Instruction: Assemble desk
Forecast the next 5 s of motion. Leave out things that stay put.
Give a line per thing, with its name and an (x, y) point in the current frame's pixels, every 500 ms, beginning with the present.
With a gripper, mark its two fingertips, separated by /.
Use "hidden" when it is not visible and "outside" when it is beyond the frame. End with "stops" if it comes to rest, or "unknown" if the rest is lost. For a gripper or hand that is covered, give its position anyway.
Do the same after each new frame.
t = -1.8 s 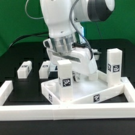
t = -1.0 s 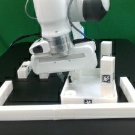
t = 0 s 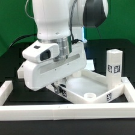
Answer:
white desk top with legs: (85, 83) (77, 82) (77, 82) (77, 82) (85, 85) (89, 87) (89, 89) stops
gripper: (60, 92)/(62, 91) (58, 93)/(59, 92) (71, 96)/(71, 95) (68, 96)/(68, 95) (76, 97)/(76, 96) (85, 101)/(85, 100) (83, 104)/(83, 98) (82, 106)/(82, 96) (82, 106)/(82, 96) (69, 81)/(72, 72) (63, 82)/(75, 74)

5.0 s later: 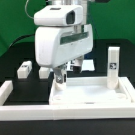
gripper: (63, 82)/(75, 74) (34, 73)/(55, 66) (15, 67)/(40, 62) (12, 64)/(37, 61) (9, 59)/(28, 56) (11, 61)/(29, 59) (24, 60)/(39, 57) (26, 63)/(40, 60) (28, 62)/(42, 60) (31, 66)/(44, 66) (32, 66)/(45, 66)

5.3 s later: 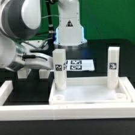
white desk leg: (45, 70) (45, 70) (45, 70) (47, 70) (48, 57) (49, 44) (52, 35) (62, 40) (73, 44) (80, 43) (86, 43)
gripper: (34, 68)/(48, 69) (37, 70)/(51, 71) (38, 70)/(49, 70) (40, 70)/(47, 70) (40, 70)/(47, 70) (34, 49)/(41, 48) (42, 33)/(49, 32) (55, 35)/(63, 34) (66, 34)/(75, 33) (77, 22)/(88, 21) (81, 27)/(92, 25)

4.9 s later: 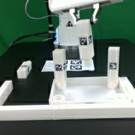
white desk leg: (86, 42) (102, 46) (109, 48) (113, 55) (118, 65) (120, 69) (121, 72) (123, 76) stops
gripper: (81, 26)/(91, 24) (101, 29)/(113, 28) (101, 30)/(113, 29) (115, 41)/(127, 40) (112, 47)/(125, 46) (115, 51)/(127, 50) (117, 53)/(129, 52) (117, 59)/(128, 58) (117, 60)/(129, 58) (111, 60)/outside (110, 61)/outside

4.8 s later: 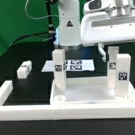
gripper: (110, 61)/outside (107, 57)/(134, 55) (107, 57)/outside (105, 61)/(134, 61) (115, 63)/outside (119, 63)/(132, 63) (119, 62)/(129, 65) (118, 63)/(121, 66) (116, 62)/(129, 68) (113, 63)/outside (115, 65)/outside

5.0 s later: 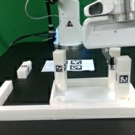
gripper: (115, 65)/outside (120, 64)/(134, 64) (121, 64)/(130, 66) (125, 63)/(130, 67) (116, 64)/outside (110, 66)/outside (116, 68)/(133, 68) (116, 66)/(126, 69) (118, 66)/(120, 70) (116, 66)/(132, 73) (112, 67)/outside

